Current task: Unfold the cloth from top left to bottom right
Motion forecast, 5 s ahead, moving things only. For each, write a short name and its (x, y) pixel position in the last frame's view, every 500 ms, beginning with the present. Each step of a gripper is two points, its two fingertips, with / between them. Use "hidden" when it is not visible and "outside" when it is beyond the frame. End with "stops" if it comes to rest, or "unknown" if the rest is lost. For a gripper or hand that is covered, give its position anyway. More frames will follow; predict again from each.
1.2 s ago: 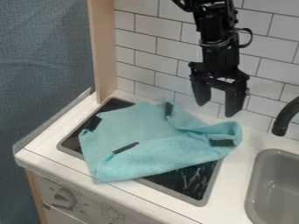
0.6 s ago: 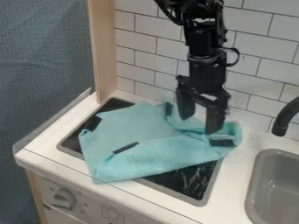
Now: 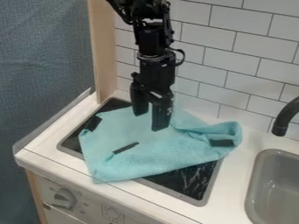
turquoise cloth: (153, 142) (153, 142) (154, 143) (155, 143) (155, 143) (155, 143) (156, 144) (158, 148) (160, 152) stops
black robot gripper: (140, 114)/(159, 130) (122, 121)/(140, 138) (118, 133)/(135, 150) (117, 143)/(132, 160) (120, 146)/(131, 156) (124, 148)/(130, 153) (134, 158)/(138, 160) (153, 181)/(156, 183) (158, 198)/(161, 200) (157, 197)/(164, 207) (160, 181)/(172, 202)

